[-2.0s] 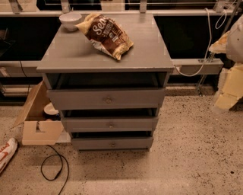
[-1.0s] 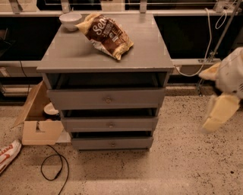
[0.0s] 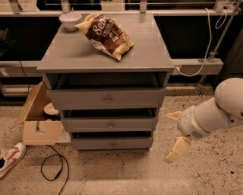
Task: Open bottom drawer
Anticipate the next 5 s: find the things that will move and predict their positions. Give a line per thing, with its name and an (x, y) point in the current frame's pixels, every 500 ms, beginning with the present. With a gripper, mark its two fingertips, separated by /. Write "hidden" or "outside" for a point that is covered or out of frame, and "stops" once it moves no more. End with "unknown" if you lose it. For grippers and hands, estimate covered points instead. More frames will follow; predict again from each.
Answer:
robot gripper: (167, 116)/(166, 161) (165, 120)/(164, 165) (160, 131)/(158, 173) (148, 136)/(147, 174) (134, 136)/(136, 171) (132, 137)/(134, 171) (124, 139)/(129, 173) (117, 138)/(123, 171) (113, 136)/(120, 168) (120, 136)/(123, 167) (127, 135)/(128, 164)

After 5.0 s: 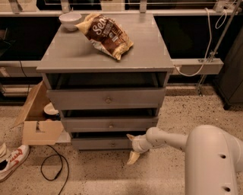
gray wooden drawer: (112, 140) (112, 140) (112, 140) (112, 140) (112, 140) (112, 140) (112, 140) (112, 142) (112, 146) stops
robot gripper: (127, 135)/(128, 164) (130, 135)/(130, 163) (131, 135)/(131, 162) (131, 134)/(130, 161) (130, 133)/(129, 160) (128, 133)/(128, 157) (127, 134)/(126, 153) (127, 137)/(126, 149) (126, 145)/(126, 154) stops

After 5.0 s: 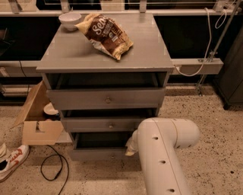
gray wooden drawer: (112, 146) (112, 146) (112, 146) (112, 147) (112, 147) (112, 151) (112, 153) stops
robot gripper: (126, 145)/(126, 155) (126, 143)/(126, 157) (126, 139)/(126, 166) (126, 141)/(127, 167) (126, 147)/(127, 167) (127, 156)/(127, 167) (128, 160)/(128, 169) (128, 159)/(128, 172) (128, 158)/(128, 175) (128, 158)/(129, 179) (129, 160)/(131, 182)

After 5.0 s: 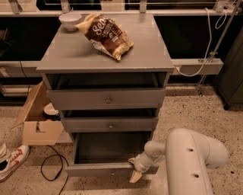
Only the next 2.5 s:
gray wooden drawer: (112, 154) (112, 158) (112, 160) stops
robot gripper: (129, 160)/(131, 182) (129, 168)/(131, 180) (130, 171)/(131, 182) (131, 170)/(133, 184) (132, 163)/(136, 188) (133, 159)/(139, 190)

